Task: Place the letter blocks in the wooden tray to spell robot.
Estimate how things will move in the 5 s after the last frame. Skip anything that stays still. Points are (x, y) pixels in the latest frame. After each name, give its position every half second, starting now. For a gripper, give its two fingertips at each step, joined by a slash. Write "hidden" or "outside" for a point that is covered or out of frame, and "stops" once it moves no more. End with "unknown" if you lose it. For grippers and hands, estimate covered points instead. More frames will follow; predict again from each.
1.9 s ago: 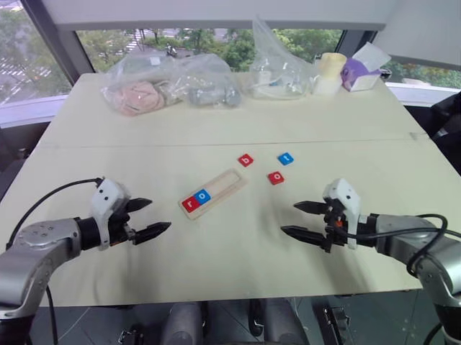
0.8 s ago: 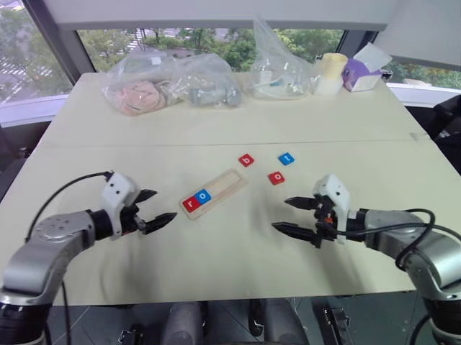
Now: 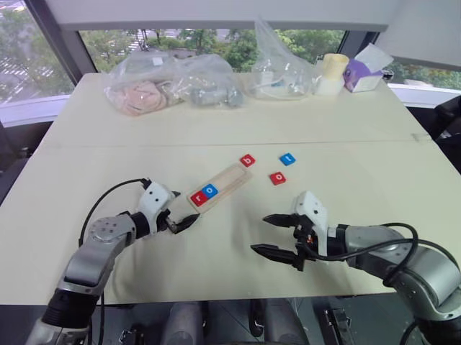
wooden tray: (219, 189) (219, 189) (221, 188) (217, 192) (233, 213) (238, 214) (236, 213) stops
red letter r block: (199, 198) (199, 198) (201, 198) (196, 198) (208, 211) (214, 210) (212, 209) stops
blue letter o block: (210, 191) (210, 191) (213, 191) (209, 192) (224, 210) (229, 211) (227, 210) stops
red letter b block: (246, 160) (246, 160) (246, 160) (246, 160) (246, 160) (244, 160) (241, 160) (237, 160) (256, 173) (289, 195) (300, 205)
left gripper: (181, 193)/(200, 213) (181, 186)/(201, 207) (196, 189)/(212, 208) (194, 189)/(207, 211) (211, 201)/(213, 227) (206, 193)/(209, 218) (184, 181)/(194, 204) (162, 170)/(179, 190) (171, 168)/(189, 190) (193, 168)/(209, 193) (203, 175)/(216, 204)
right gripper: (262, 219)/(250, 247) (261, 217)/(249, 244) (261, 215)/(249, 241) (268, 212)/(255, 238) (282, 211)/(268, 235) (275, 199)/(262, 220) (258, 178)/(247, 195) (241, 157)/(233, 171) (257, 166)/(251, 178) (288, 189)/(283, 200) (306, 193)/(291, 209)

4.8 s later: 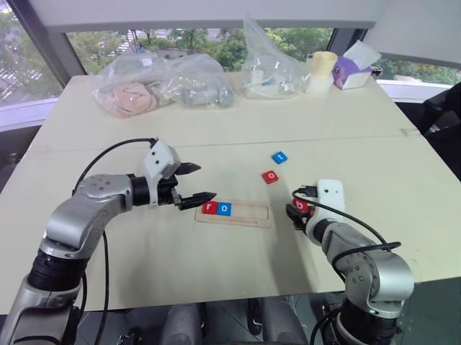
red letter b block: (300, 205) (300, 205) (300, 205) (274, 203) (244, 202) (241, 207) (242, 210) (241, 210) stops
red letter o block: (270, 177) (270, 177) (270, 177) (271, 177) (273, 177) (276, 178) hidden hidden (272, 176) (286, 179) (301, 194)
left gripper: (202, 167)/(217, 194) (206, 185)/(214, 219) (207, 198)/(212, 235) (188, 196)/(196, 230) (171, 193)/(180, 224) (174, 195)/(184, 226) (174, 194)/(185, 225) (181, 176)/(195, 205) (189, 154)/(207, 181) (193, 162)/(210, 190) (201, 168)/(217, 196)
right gripper: (303, 194)/(286, 206) (311, 192)/(298, 214) (308, 190)/(301, 216) (277, 190)/(272, 211) (246, 194)/(242, 210) (242, 199)/(239, 216) (241, 181)/(234, 205) (256, 170)/(242, 192) (276, 172)/(259, 183) (287, 174)/(280, 184) (300, 187)/(290, 197)

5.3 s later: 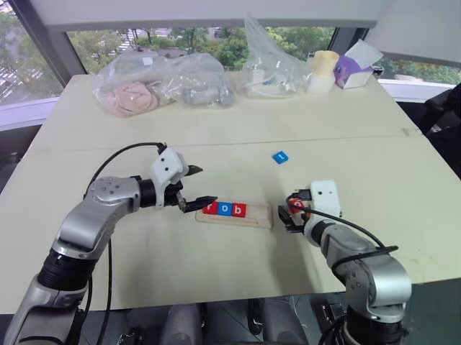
red letter o block: (296, 206) (296, 206) (296, 206) (292, 203) (268, 208) (257, 211) (256, 213) (255, 213) (257, 209) (257, 208) (251, 208)
left gripper: (203, 170)/(218, 198) (204, 183)/(210, 216) (208, 192)/(212, 228) (204, 195)/(210, 230) (202, 195)/(208, 229) (203, 195)/(209, 229) (205, 194)/(211, 228) (204, 193)/(211, 226) (205, 194)/(211, 228) (205, 185)/(214, 217) (202, 149)/(219, 178)
right gripper: (295, 196)/(279, 206) (309, 181)/(300, 209) (294, 189)/(295, 219) (294, 195)/(295, 211) (270, 201)/(269, 217) (259, 204)/(256, 221) (256, 200)/(254, 222) (256, 188)/(254, 221) (261, 186)/(257, 218) (272, 147)/(257, 172) (282, 150)/(269, 162)

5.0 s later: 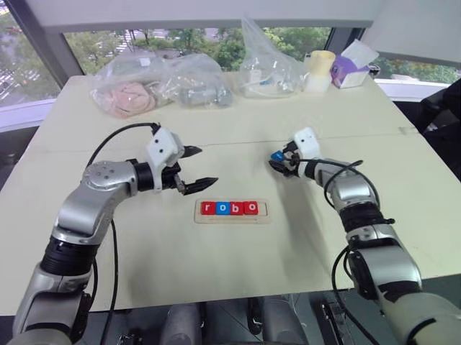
blue letter t block: (279, 157) (287, 156) (301, 189) (294, 208) (294, 209) (293, 208) (289, 204) (279, 203) (271, 206) stops
left gripper: (202, 149)/(219, 178) (202, 155)/(218, 183) (208, 171)/(220, 201) (211, 187)/(218, 220) (213, 193)/(217, 227) (216, 198)/(217, 233) stops
right gripper: (282, 150)/(269, 162) (288, 150)/(281, 160) (301, 183)/(293, 191) (302, 191)/(284, 198) (310, 182)/(287, 195) (302, 194)/(294, 218) (295, 198)/(290, 212) (284, 196)/(281, 210) (276, 199)/(274, 214) stops

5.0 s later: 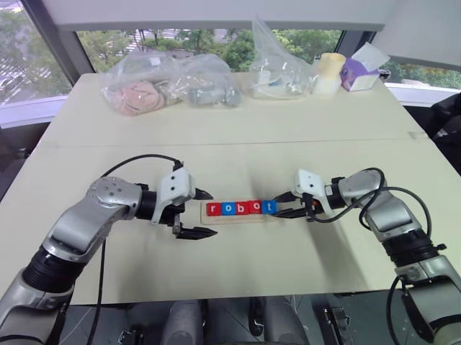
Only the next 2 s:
right gripper: (273, 199)/(272, 215) (277, 197)/(277, 213) (272, 197)/(274, 213) (266, 192)/(270, 211) (262, 183)/(268, 208)

